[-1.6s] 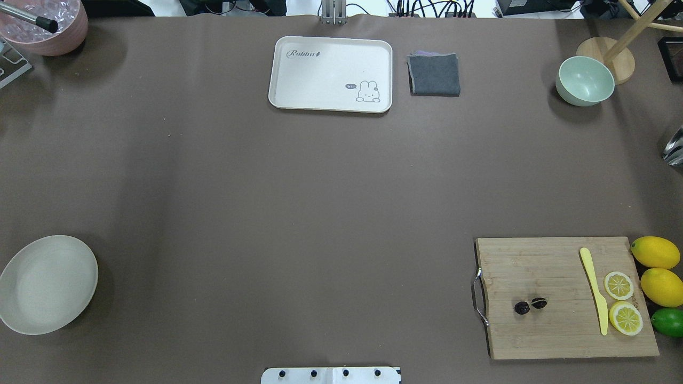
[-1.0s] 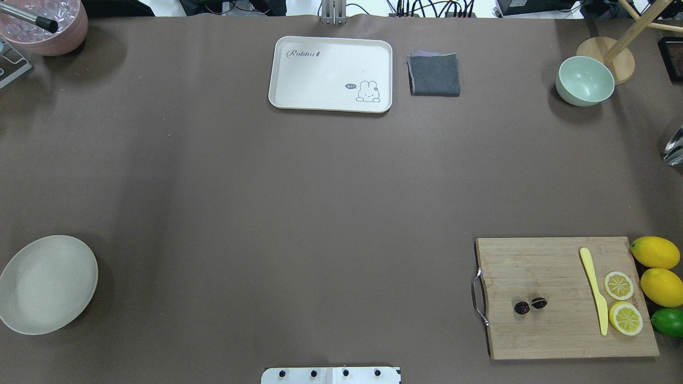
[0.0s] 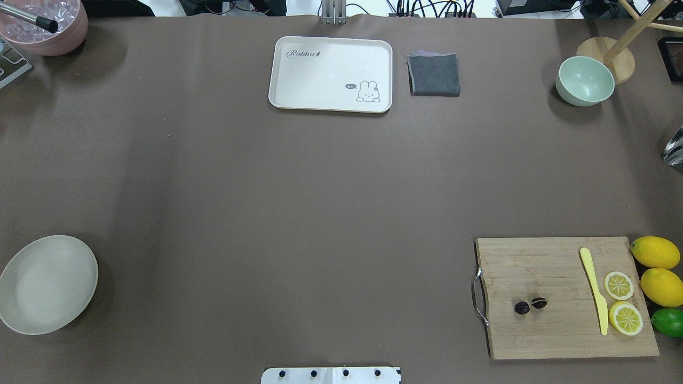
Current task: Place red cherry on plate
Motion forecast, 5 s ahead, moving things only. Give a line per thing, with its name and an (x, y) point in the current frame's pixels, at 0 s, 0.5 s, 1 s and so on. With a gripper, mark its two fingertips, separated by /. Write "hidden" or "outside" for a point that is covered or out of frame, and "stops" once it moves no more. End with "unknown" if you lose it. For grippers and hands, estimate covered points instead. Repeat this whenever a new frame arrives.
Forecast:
robot's left gripper: outside outside outside outside outside outside outside outside outside/(17, 247) (8, 250)/(27, 260) (13, 256)/(30, 265)

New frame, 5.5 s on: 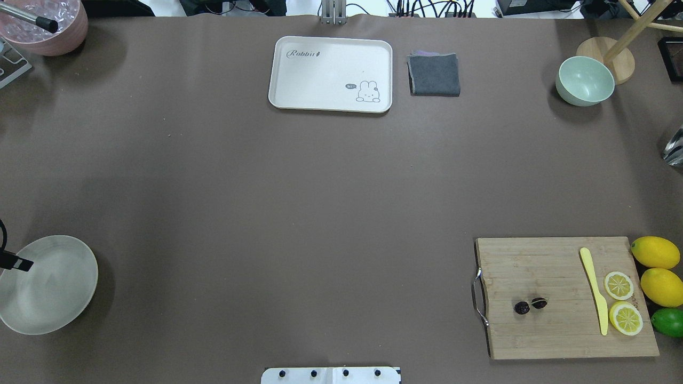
round cream plate: (48, 285) (52, 285) (66, 265) (97, 201) (165, 158) (244, 160) (310, 194) (326, 201) stops
robot's left gripper: (12, 258)/(28, 266) (20, 265)/(23, 266) (22, 267)/(22, 268) (39, 211)/(40, 211) (117, 152)/(118, 151) (216, 176)/(217, 176) (274, 212)/(276, 211) (284, 213)/(286, 213) (273, 213)/(288, 208) (226, 168)/(262, 156) (196, 145)/(233, 139)
robot's right gripper: outside outside outside outside outside outside outside outside (640, 160)/outside (566, 184)/(610, 193) (517, 229)/(561, 238)

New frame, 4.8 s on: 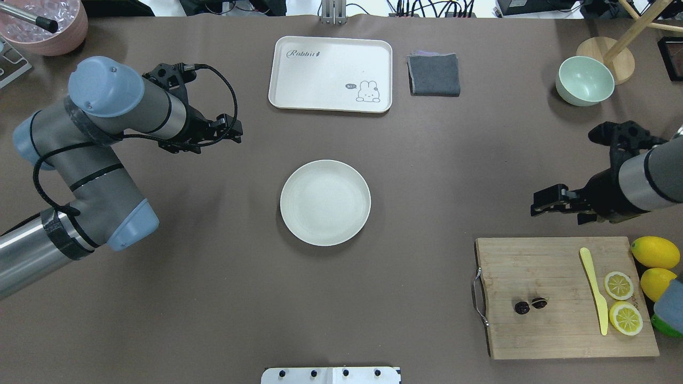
pair of dark red cherries: (530, 305) (530, 305) (530, 305) (530, 305) (530, 305) (530, 305) (530, 305) (527, 300) (523, 293) hidden hidden
robot's left gripper: (202, 149)/(239, 140) (192, 142)/(229, 137) (189, 137)/(227, 132) (186, 131)/(224, 126) (187, 130)/(225, 125) (186, 130)/(225, 125) (186, 131)/(224, 126) (188, 130)/(226, 125) (189, 128)/(227, 124) (176, 121)/(214, 116) (98, 95)/(139, 98)
robot's right gripper: (536, 210)/(580, 217) (496, 255)/(541, 269) (478, 288)/(520, 311) (491, 294)/(531, 320) (502, 294)/(543, 321) (505, 292)/(544, 318) (506, 290)/(542, 314) (518, 296)/(530, 304) (507, 279)/(515, 284) (445, 251)/(453, 256) (385, 227)/(393, 230)

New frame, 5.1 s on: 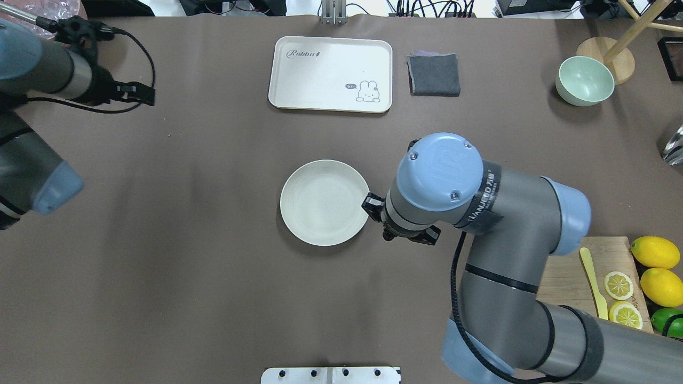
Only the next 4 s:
robot's left gripper: (81, 91)/(123, 95) outside/(39, 89) outside/(28, 94) outside/(26, 95) outside/(24, 100) outside outside outside outside
robot's right gripper: (378, 224)/(386, 228) (331, 210)/(338, 213) (311, 209)/(318, 211) (309, 211)/(328, 216) (314, 189)/(356, 199) (406, 155)/(457, 160) (583, 114)/(635, 107) outside outside

